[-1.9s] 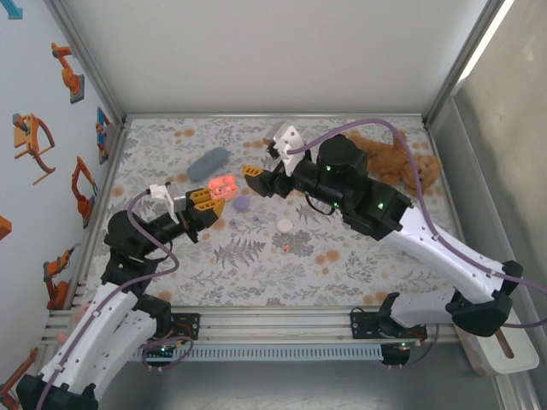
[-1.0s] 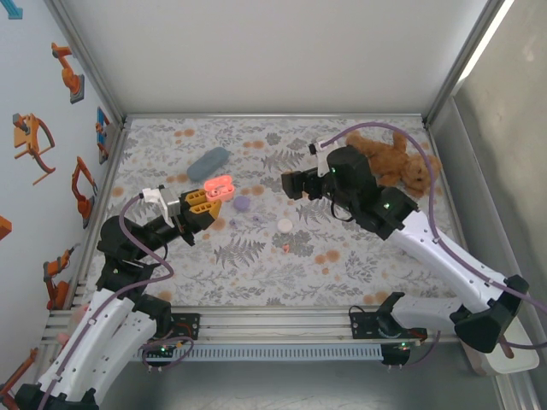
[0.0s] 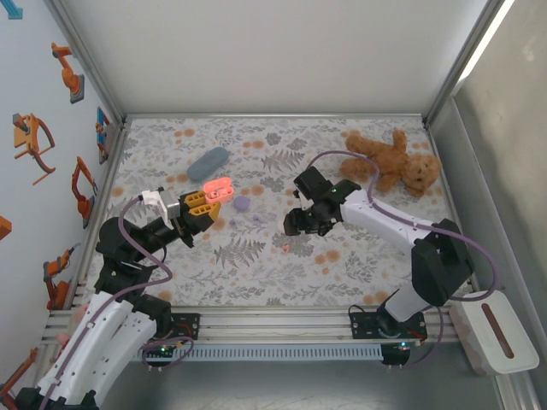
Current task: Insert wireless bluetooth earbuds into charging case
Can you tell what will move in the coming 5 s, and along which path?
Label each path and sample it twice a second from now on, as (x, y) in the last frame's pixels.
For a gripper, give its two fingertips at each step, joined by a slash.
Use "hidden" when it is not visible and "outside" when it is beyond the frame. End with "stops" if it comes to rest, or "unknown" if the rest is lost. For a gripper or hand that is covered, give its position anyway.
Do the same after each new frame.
robot's right gripper: (287, 231)/(305, 230) (279, 242)/(294, 241) (276, 247)/(289, 245) (276, 248)/(288, 246) (270, 248)/(281, 245) (272, 248)/(282, 244) (275, 248)/(285, 245) (278, 250)/(287, 247) stops

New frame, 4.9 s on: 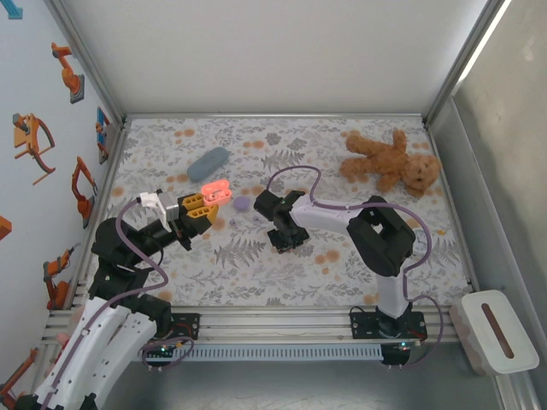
pink earbud charging case: (216, 192) (217, 187) (217, 182) (219, 176) (225, 168) (228, 165) stops
pink earbud: hidden hidden hidden hidden (247, 145) (239, 151) (232, 156) (231, 158) (231, 162) (232, 165) hidden
robot's left gripper: (212, 199)/(215, 204) (212, 199)/(216, 205) (214, 195)/(217, 200) (217, 181)/(221, 186) (224, 173)/(227, 178) stops
robot's right gripper: (281, 249)/(288, 247) (281, 242)/(286, 240) (276, 201)/(282, 198) (268, 157)/(274, 154) (253, 146)/(258, 143) (239, 152)/(244, 149) (233, 154)/(238, 150) (231, 157)/(237, 154) (232, 161)/(238, 157) (228, 162)/(238, 154) (226, 155)/(246, 142)

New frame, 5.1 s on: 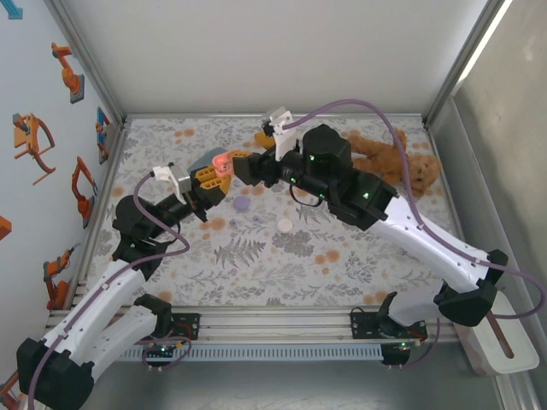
pink earbud charging case: (227, 164) (227, 164) (228, 165) (229, 165) (231, 168) (230, 174) (232, 180) (234, 186) (236, 189) stops
robot's left gripper: (226, 172)/(229, 176) (225, 173)/(228, 178) (228, 171)/(231, 176) (229, 172)/(232, 176) (229, 173)/(232, 177) (228, 176)/(230, 181) (229, 187)/(232, 192) (232, 191)/(233, 197) (232, 192)/(234, 198) (232, 193)/(234, 199) (228, 186)/(233, 200)
robot's right gripper: (231, 152)/(253, 137) (242, 161)/(260, 150) (225, 168)/(239, 160) (222, 160)/(233, 152) (226, 163)/(235, 154) (242, 171)/(255, 151) (252, 201)/(257, 169) (242, 203)/(242, 178) (239, 197)/(239, 182) (238, 194)/(238, 185) (240, 188)/(241, 181)

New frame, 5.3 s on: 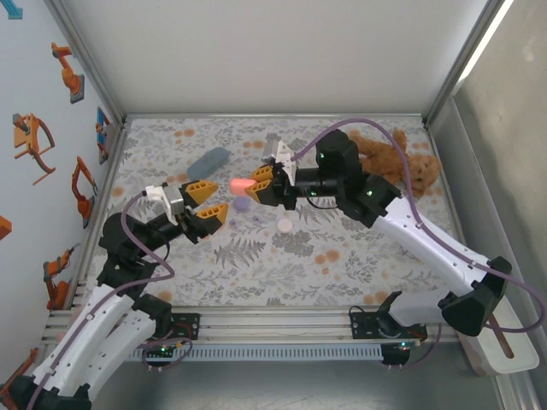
pink earbud charging case: (244, 187) (266, 211) (271, 241) (272, 247) (273, 252) stops
robot's left gripper: (217, 187)/(226, 204) (194, 197)/(209, 212) (190, 199)/(207, 213) (191, 199)/(207, 212) (191, 199)/(208, 212) (189, 199)/(207, 212) (166, 208)/(189, 212) (160, 212)/(184, 215) stops
robot's right gripper: (246, 189)/(248, 182) (265, 211)/(268, 207) (270, 240)/(273, 238) (272, 251)/(275, 249) (272, 250)/(279, 247) (276, 239)/(289, 233) (261, 211)/(276, 190) (253, 203)/(256, 175) (247, 208)/(247, 182) (243, 210)/(243, 188) (242, 215)/(241, 194)

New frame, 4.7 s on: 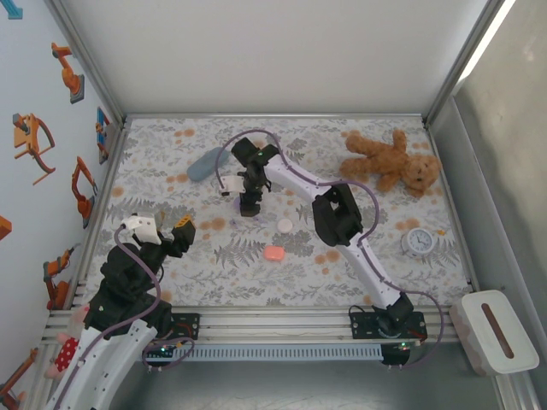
round purple earbud case: (242, 203) (242, 203) (242, 203) (243, 200) (243, 188) (245, 178) (244, 186) (240, 189) (238, 192) (237, 195) (237, 199)
robot's left gripper: (162, 213)/(186, 216) (162, 213)/(186, 216) (162, 213)/(186, 216) (162, 213)/(186, 216) (164, 213)/(187, 214) (191, 191)/(209, 191) (219, 177)/(232, 179) (229, 181)/(239, 182) (235, 183)/(240, 183) (234, 182)/(238, 183) (234, 198)/(236, 202)
robot's right gripper: (242, 212)/(241, 190) (241, 211)/(240, 192) (241, 212)/(239, 196) (241, 210)/(240, 198) (237, 189)/(238, 176) (243, 183)/(248, 168) (238, 189)/(243, 173) (233, 191)/(238, 174) (232, 190)/(238, 174) (232, 200)/(241, 171) (263, 216)/(268, 181)

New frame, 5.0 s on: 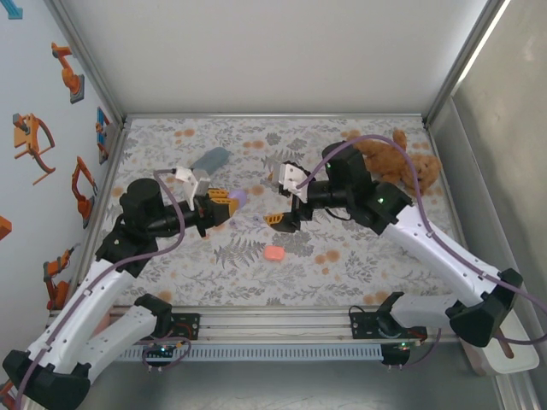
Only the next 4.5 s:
round purple earbud case: (237, 199) (239, 211) (240, 213) (239, 211) (250, 259) (266, 278) (276, 290) stops
robot's left gripper: (234, 198)/(236, 202) (236, 210)/(238, 216) (238, 212)/(239, 218) (238, 212)/(239, 218) (232, 203)/(237, 218) (220, 206)/(228, 219) (201, 201)/(214, 211) (196, 201)/(209, 211) stops
robot's right gripper: (263, 216)/(267, 181) (253, 216)/(251, 190) (246, 218)/(243, 199) (243, 216)/(242, 206) (247, 213)/(247, 207) (256, 216)/(257, 208) (270, 263)/(270, 247) (284, 294)/(280, 268) (276, 303)/(270, 278) (275, 301)/(272, 286)

